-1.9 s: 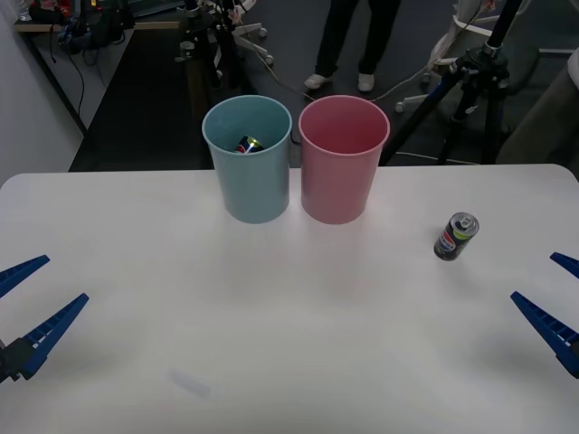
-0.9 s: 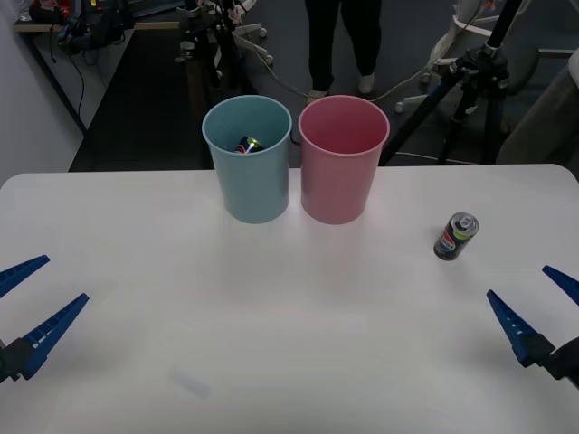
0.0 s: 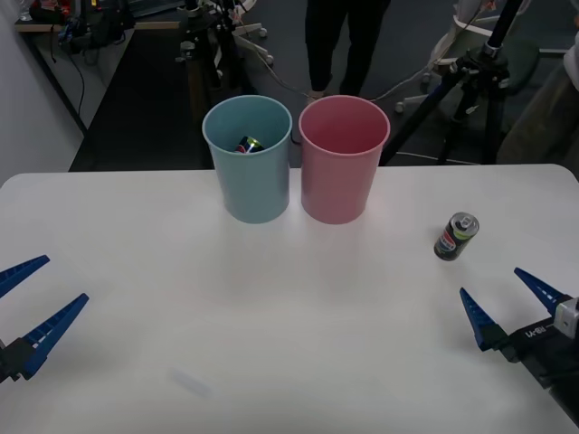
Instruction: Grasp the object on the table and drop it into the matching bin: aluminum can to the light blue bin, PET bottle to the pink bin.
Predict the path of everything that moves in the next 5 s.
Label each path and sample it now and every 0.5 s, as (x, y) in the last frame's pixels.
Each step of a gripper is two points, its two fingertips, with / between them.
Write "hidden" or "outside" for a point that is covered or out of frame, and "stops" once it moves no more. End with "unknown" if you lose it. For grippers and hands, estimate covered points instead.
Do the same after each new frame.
black Pepsi aluminum can: (456, 237) (456, 237) (456, 237) (456, 237) (456, 237) (456, 237) (454, 235) (457, 232) (462, 228) (466, 222) (445, 205)
robot's right gripper: (467, 292)/(517, 274) (454, 276)/(502, 260) (448, 261)/(496, 247) (443, 252)/(491, 240) (433, 242)/(479, 232) (425, 231)/(469, 222) (435, 228)/(456, 224) (443, 224)/(446, 223) (450, 218)/(453, 218) (455, 211)/(458, 210) (433, 193)/(437, 192)

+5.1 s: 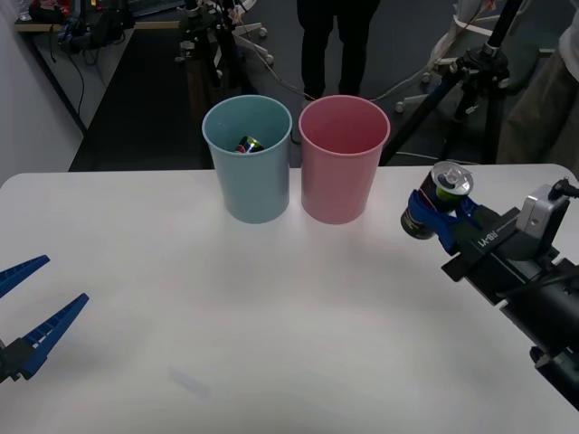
black Pepsi aluminum can: (436, 200) (385, 163) (338, 126) (292, 89) (262, 71) (252, 72) (253, 132) (249, 151) (244, 149) stops
robot's right gripper: (419, 187)/(422, 185) (364, 150)/(368, 148) (301, 102)/(305, 100) (266, 69)/(270, 68) (250, 61)/(254, 60) (241, 63)/(245, 62) (221, 69)/(264, 57) (214, 71)/(270, 55) (230, 72)/(287, 54) (288, 121)/(342, 97) (377, 178)/(424, 150)

